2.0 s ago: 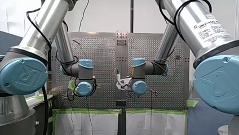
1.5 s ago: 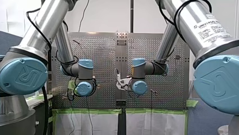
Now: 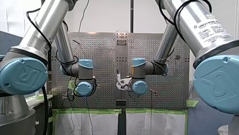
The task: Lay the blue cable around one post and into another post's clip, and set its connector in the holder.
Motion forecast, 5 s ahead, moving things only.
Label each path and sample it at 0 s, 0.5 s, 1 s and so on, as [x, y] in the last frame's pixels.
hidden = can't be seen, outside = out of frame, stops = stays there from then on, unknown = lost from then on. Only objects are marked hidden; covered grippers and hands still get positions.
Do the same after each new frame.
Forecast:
robot's right gripper: [130, 80] [130, 80] [130, 80] [130, 80] [130, 80] [130, 80] [129, 80] [129, 86] [129, 86] [129, 86] [124, 73]

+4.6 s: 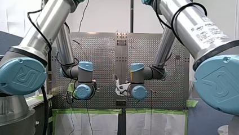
blue cable: [87, 104] [90, 101] [94, 94] [96, 85] [88, 79] [83, 75] [78, 73] [72, 71] [71, 71] stops
robot's left gripper: [94, 86] [95, 83] [96, 70] [96, 54] [90, 45] [84, 37] [80, 37] [73, 33] [70, 32] [71, 34] [66, 34]
robot's right gripper: [128, 86] [124, 71] [123, 55] [122, 49] [118, 47] [114, 45] [108, 41] [105, 39] [103, 39] [102, 33] [102, 34]

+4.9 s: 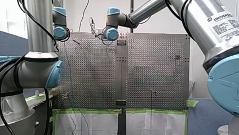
blue cable: [70, 71] [69, 71] [67, 72] [68, 73] [69, 73] [71, 75] [82, 76] [88, 74] [91, 73] [93, 75] [94, 76]
robot's left gripper: [67, 33] [66, 34] [67, 33] [67, 39] [68, 44] [70, 46] [71, 47] stops
robot's right gripper: [102, 33] [103, 32] [103, 30] [102, 33] [108, 38] [114, 50] [121, 63] [135, 83] [140, 102] [151, 122] [160, 131]

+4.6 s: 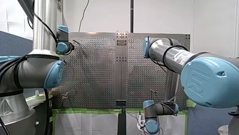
robot's left gripper: [72, 47] [73, 47] [73, 47] [73, 47] [73, 47] [73, 47] [73, 47] [73, 48] [69, 53] [64, 39] [61, 26]
robot's right gripper: [153, 126] [162, 129] [166, 106] [170, 97] [170, 99] [177, 100] [171, 99] stops

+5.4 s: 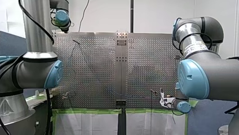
robot's left gripper: [65, 28] [66, 33] [66, 34] [66, 34] [66, 34] [66, 34] [66, 35] [74, 37] [82, 47] [85, 63] [91, 70]

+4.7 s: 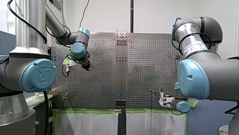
robot's left gripper: [87, 66] [94, 73] [106, 79] [117, 79] [132, 83] [138, 89] [134, 88] [134, 85] [138, 91] [138, 99] [139, 103]

